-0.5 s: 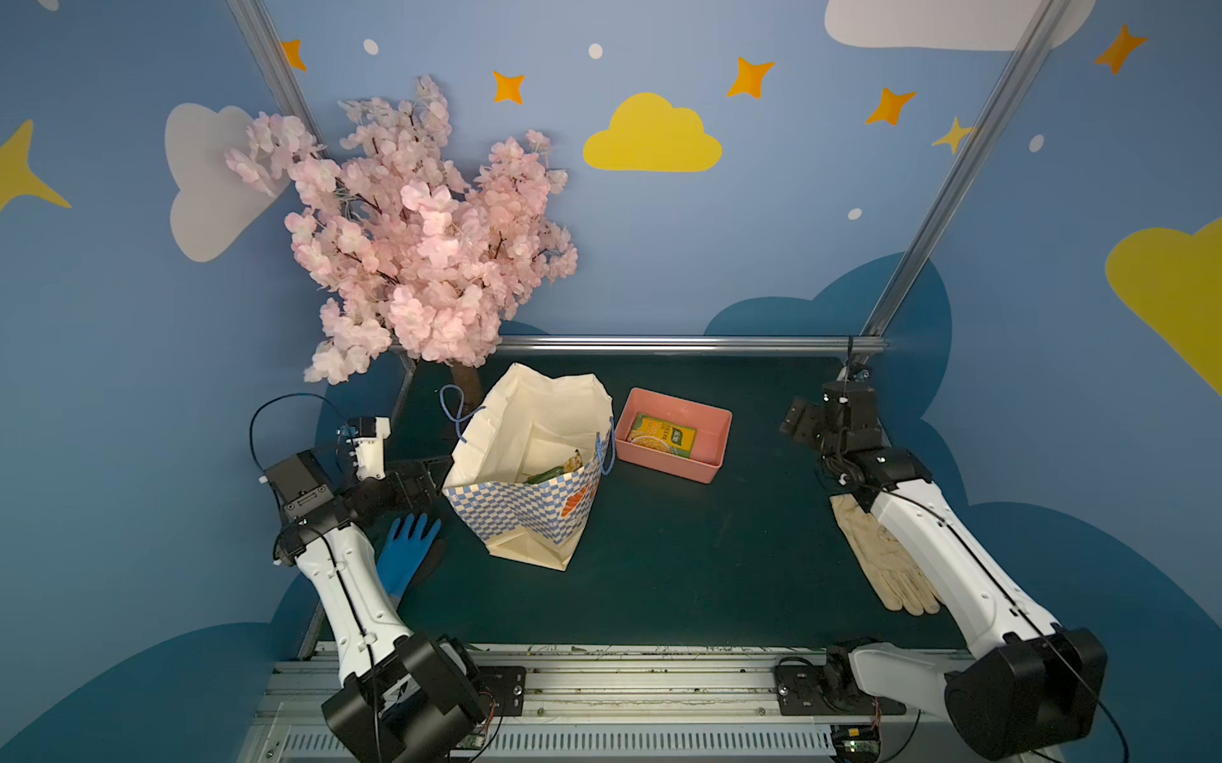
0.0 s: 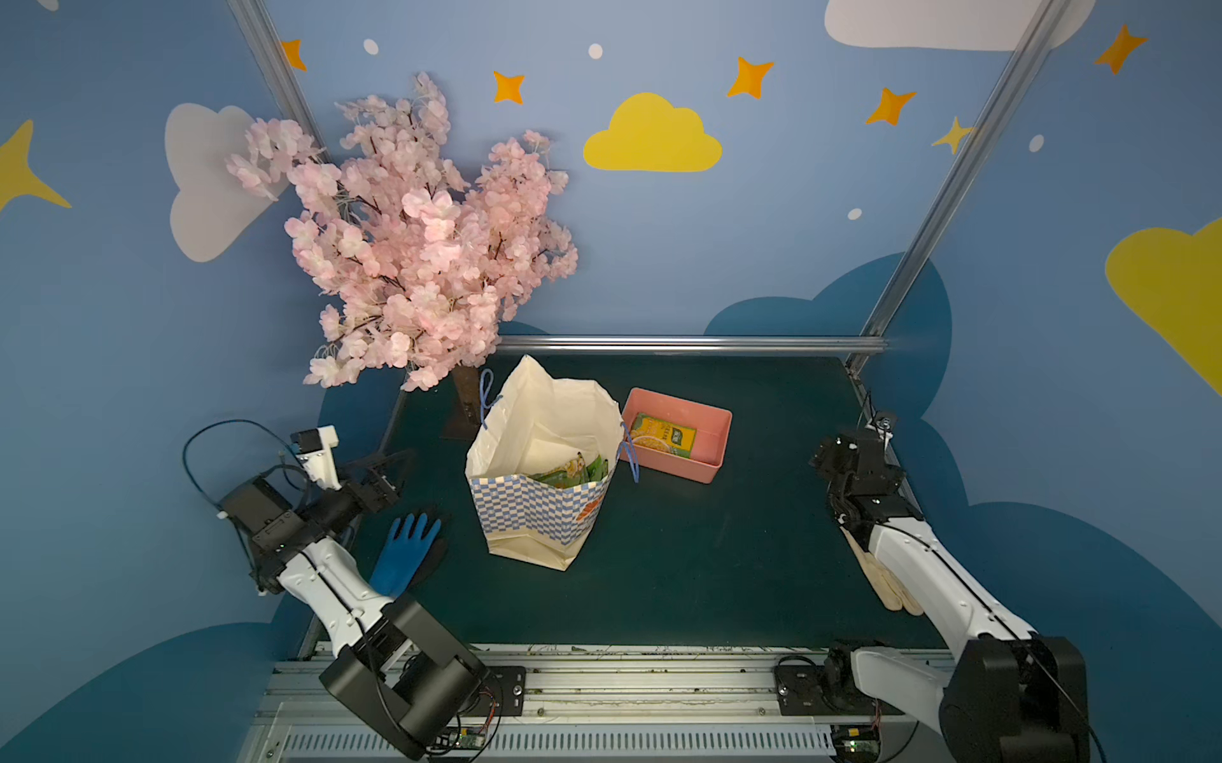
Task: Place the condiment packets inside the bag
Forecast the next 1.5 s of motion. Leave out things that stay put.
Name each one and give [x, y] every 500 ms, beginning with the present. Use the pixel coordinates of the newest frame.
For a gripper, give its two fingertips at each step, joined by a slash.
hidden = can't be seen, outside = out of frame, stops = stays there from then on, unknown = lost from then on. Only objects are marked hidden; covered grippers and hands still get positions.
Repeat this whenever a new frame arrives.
blue checkered paper bag: [544, 464] [559, 464] [567, 467] [567, 473]
left gripper: [409, 454]/[405, 481] [471, 467]/[472, 485] [512, 479]/[515, 493] [517, 485]/[519, 500]
right gripper: [823, 446]/[813, 464] [805, 465]/[798, 483] [790, 472]/[785, 489] [785, 465]/[779, 483]

